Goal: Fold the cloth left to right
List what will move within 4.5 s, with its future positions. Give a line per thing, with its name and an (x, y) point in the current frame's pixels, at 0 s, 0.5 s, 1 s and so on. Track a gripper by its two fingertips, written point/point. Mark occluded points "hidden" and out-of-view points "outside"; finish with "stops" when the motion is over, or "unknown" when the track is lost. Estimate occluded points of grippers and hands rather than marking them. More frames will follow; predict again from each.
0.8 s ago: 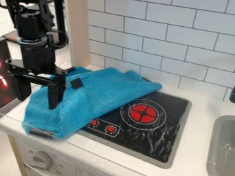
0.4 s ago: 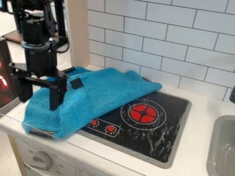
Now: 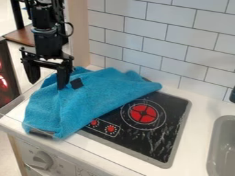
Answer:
blue cloth: (83, 98) (83, 98) (83, 98) (83, 98) (82, 97) (82, 97) (83, 96) (89, 96) (89, 100) (89, 105)
black robot gripper: (33, 83)/(61, 89) (37, 81)/(63, 87) (41, 79)/(66, 86) (45, 77)/(69, 84) (47, 77)/(62, 81) (48, 77)/(55, 80) (58, 75)/(63, 76) (77, 74)/(82, 76) (85, 93)/(93, 96) (93, 112)/(105, 117)

